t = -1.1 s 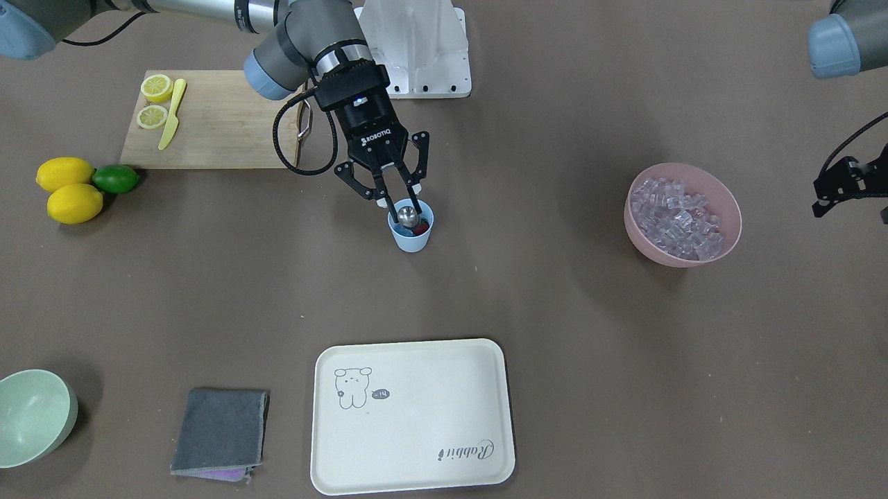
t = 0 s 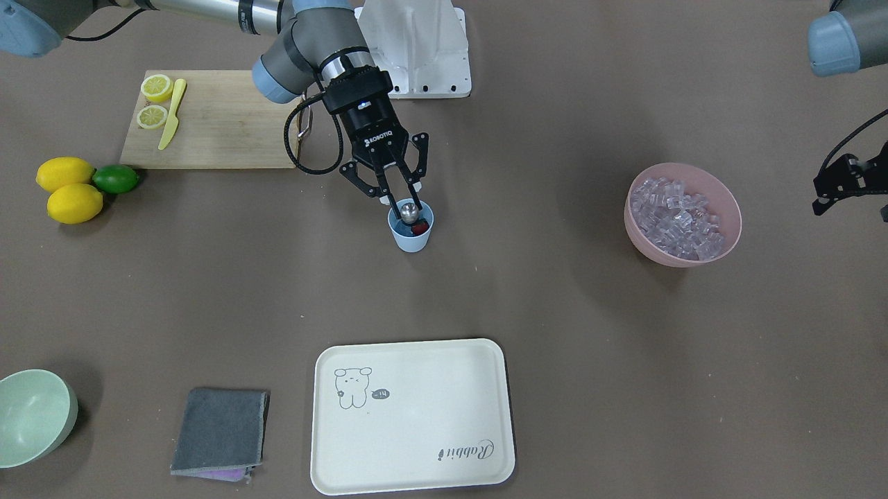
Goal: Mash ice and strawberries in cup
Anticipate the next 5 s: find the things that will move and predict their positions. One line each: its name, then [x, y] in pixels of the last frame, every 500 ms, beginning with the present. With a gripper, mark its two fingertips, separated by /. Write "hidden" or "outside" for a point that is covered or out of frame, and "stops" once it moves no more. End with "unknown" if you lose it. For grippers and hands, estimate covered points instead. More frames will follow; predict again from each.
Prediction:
steel muddler with black tip: [409, 213] [415, 210] [420, 206] [426, 202] [420, 220] [400, 223] [379, 225] [343, 232] [234, 264] [183, 252] [148, 248]
robot's right gripper: [421, 218]/[404, 225] [422, 220]/[405, 226] [444, 199]/[427, 207] [439, 206]/[422, 214] [431, 225]/[414, 232] [434, 220]/[417, 227] [434, 190]/[416, 198] [357, 240]/[339, 248] [243, 265]/[226, 270] [182, 259]/[165, 262] [150, 276]/[133, 278]

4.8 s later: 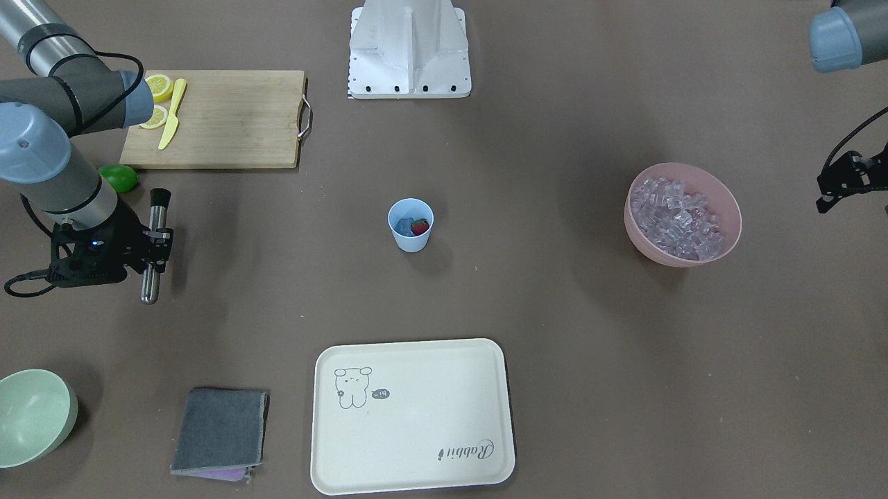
steel muddler with black tip: [154, 245] [140, 251] [126, 257] [121, 260] stops
robot's left gripper: [887, 215]/[823, 209] outside/[824, 209] outside/[824, 210] outside/[823, 211] outside/[823, 211] outside/[832, 215] outside outside outside outside outside
robot's right gripper: [164, 269]/[148, 271] [140, 282]/[123, 283] [134, 283]/[117, 284] [132, 284]/[115, 284] [146, 284]/[94, 285] [106, 287]/[48, 290] outside outside outside outside outside

